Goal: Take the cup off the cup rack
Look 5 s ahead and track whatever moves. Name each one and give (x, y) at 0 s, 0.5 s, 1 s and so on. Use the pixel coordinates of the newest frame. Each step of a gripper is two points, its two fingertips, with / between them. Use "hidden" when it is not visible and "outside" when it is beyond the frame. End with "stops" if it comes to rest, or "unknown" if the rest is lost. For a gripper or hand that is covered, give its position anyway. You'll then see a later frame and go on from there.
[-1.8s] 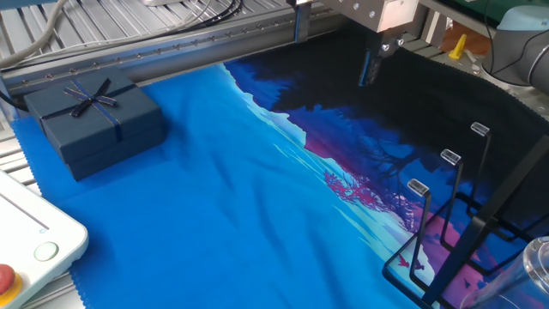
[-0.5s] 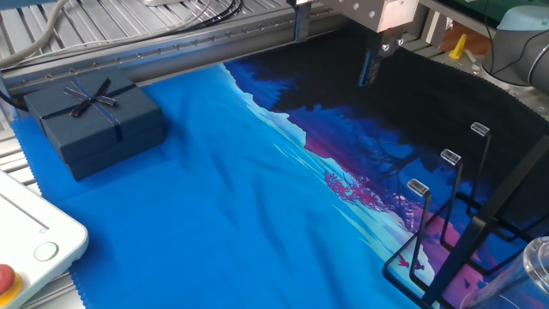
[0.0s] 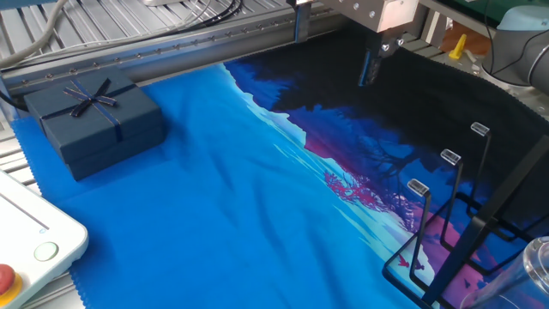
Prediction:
robot gripper: (300, 41)/(364, 85) (300, 41)/(364, 85) (316, 42)/(376, 76) (332, 43)/(389, 68) (343, 47)/(379, 63) (355, 53)/(370, 59) (361, 58)/(368, 60) (362, 60)/(369, 63) (362, 63)/(369, 66) (361, 65)/(368, 68) (353, 69)/(360, 73)

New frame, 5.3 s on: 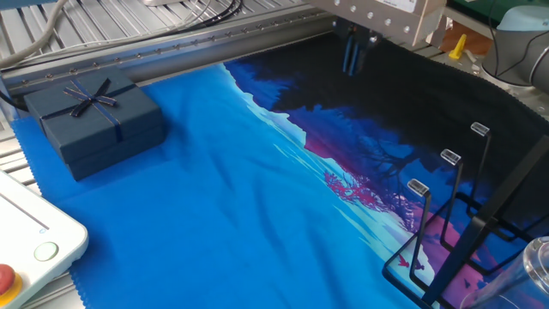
robot gripper: (346, 72)/(353, 76) (333, 71)/(340, 74) (338, 75)/(345, 78) (347, 73)/(354, 76) (344, 68)/(351, 70) (336, 72)/(343, 76) (338, 80)/(345, 83) (342, 82)/(349, 85) (349, 77)/(356, 80) (356, 71)/(363, 75) (368, 67)/(375, 70)

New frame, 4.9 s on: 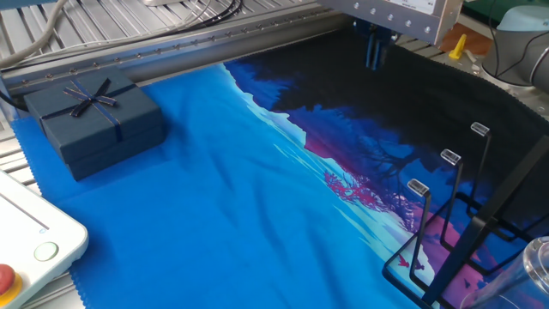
robot gripper: (368, 67)/(375, 70) (369, 68)/(376, 70) (373, 69)/(379, 72) (375, 68)/(382, 71) (376, 67)/(383, 70) (377, 67)/(384, 69) (377, 66)/(383, 69) (370, 69)/(377, 71) (362, 98)/(370, 101) (365, 108)/(372, 112) (368, 122)/(376, 125)

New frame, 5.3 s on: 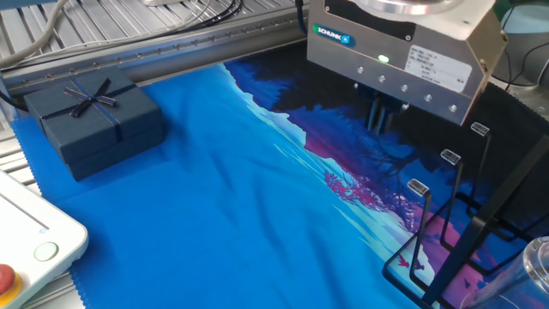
robot gripper: (370, 130)/(377, 133) (362, 125)/(370, 129) (363, 133)/(371, 137) (401, 178)/(410, 182) (451, 227)/(460, 232) (476, 245)/(487, 251) (458, 236)/(475, 245) (448, 230)/(477, 247) (456, 238)/(477, 249) (487, 259)/(517, 278) (513, 276)/(547, 301)

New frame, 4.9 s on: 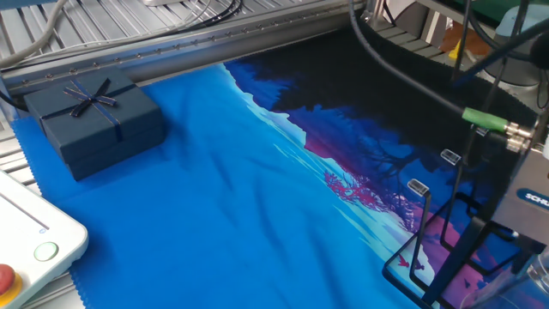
clear plastic cup: (517, 287) (517, 287) (517, 287) (517, 289) (517, 291) (511, 289) (504, 287) (510, 291) stops
robot gripper: (513, 276)/(547, 301) (508, 273)/(547, 303) (503, 270)/(547, 305) (507, 279)/(547, 307) (517, 288)/(547, 307) (512, 285)/(547, 307) (503, 280)/(547, 307) (506, 284)/(547, 307) (503, 281)/(547, 307) (500, 276)/(547, 307) (501, 277)/(547, 307)

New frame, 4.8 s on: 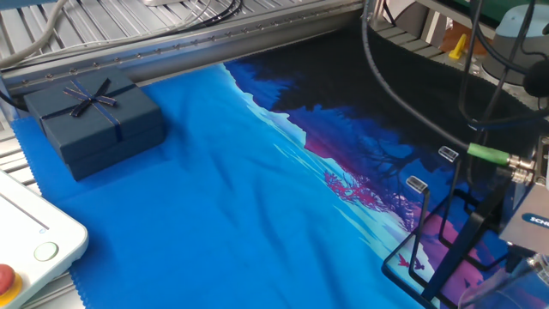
clear plastic cup: (512, 292) (514, 292) (515, 292) (516, 294) (516, 295) (517, 293) (520, 291) (522, 286) (522, 281) (522, 276) (524, 270)
robot gripper: (502, 276)/(547, 307) (499, 277)/(547, 307) (497, 277)/(547, 307) (500, 279)/(547, 307) (507, 282)/(547, 307) (510, 281)/(547, 307) (517, 279)/(547, 306) (523, 273)/(547, 301) (525, 265)/(547, 293) (526, 259)/(547, 287) (529, 250)/(547, 277)

